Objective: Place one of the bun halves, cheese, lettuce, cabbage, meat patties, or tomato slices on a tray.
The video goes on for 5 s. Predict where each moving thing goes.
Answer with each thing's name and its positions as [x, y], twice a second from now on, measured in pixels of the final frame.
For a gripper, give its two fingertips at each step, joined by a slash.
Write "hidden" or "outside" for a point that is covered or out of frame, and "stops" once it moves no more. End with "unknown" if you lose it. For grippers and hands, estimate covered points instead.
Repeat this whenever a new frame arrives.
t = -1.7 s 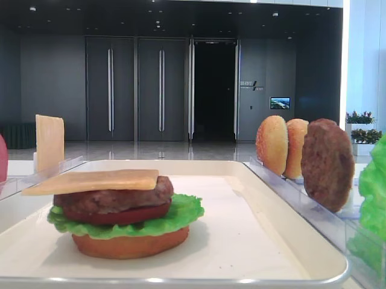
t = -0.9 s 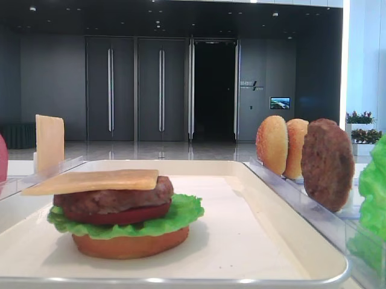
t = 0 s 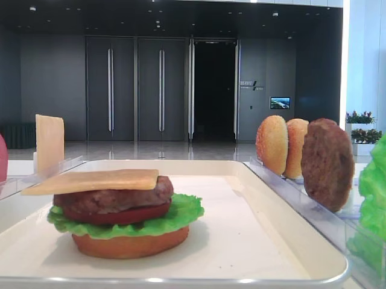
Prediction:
black robot gripper: outside outside [382, 53]/[385, 53] [374, 57]/[385, 57] [367, 69]/[385, 69] [327, 70]/[353, 72] [261, 64]/[299, 67] [244, 76]/[286, 79] [256, 98]/[298, 100] [252, 108]/[292, 110] [247, 119]/[287, 122]

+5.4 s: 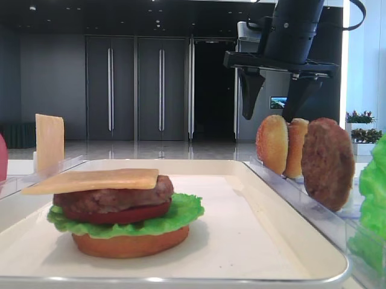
sesame top bun half: [272, 145] [272, 145] [272, 145] [272, 145] [272, 143] [272, 122] [285, 74] [287, 62] [296, 46] [321, 13] [338, 0]
black robot gripper: [247, 118]/[287, 122] [254, 121]/[286, 122] [261, 123]/[286, 123] [265, 124]/[284, 123] [266, 122]/[281, 120] [264, 100]/[279, 98] [274, 52]/[289, 50] [275, 39]/[290, 36] [284, 21]/[300, 17] outside outside

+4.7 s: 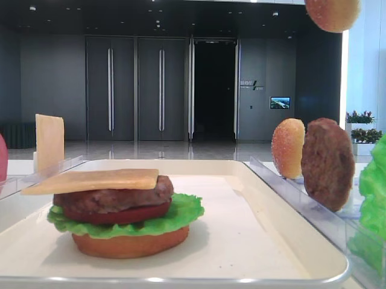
sesame top bun half: [332, 0] [341, 0] [350, 0] [359, 0] [271, 0] [180, 0] [156, 0] [144, 40] [107, 63] [73, 83] [72, 95]
black robot gripper: outside outside outside outside outside outside outside [163, 0]/[176, 8] [128, 13]/[146, 27] [96, 27]/[118, 45] [94, 37]/[117, 55]

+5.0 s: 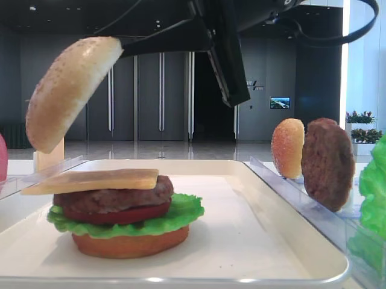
sesame top bun half: [72, 93] [64, 119] [72, 120] [80, 120] [85, 122] [81, 127] [78, 132] [76, 137] [77, 141] [77, 144] [77, 155]
black robot gripper: [94, 36]/[118, 54] [89, 59]/[114, 77] [96, 61]/[120, 78] [103, 63]/[126, 79] [108, 66]/[130, 81] [105, 71]/[128, 86] [103, 76]/[127, 91] [102, 80]/[126, 94] [105, 85]/[130, 102] [105, 87]/[129, 119] [112, 96]/[144, 136]

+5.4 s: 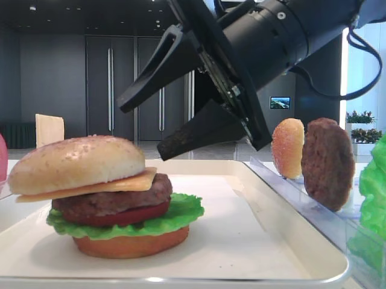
black robot gripper: [120, 105]/[160, 152] [166, 63]/[215, 102] [217, 22]/[275, 50] [273, 18]/[328, 21] [363, 27]/[378, 26] outside outside outside outside outside outside

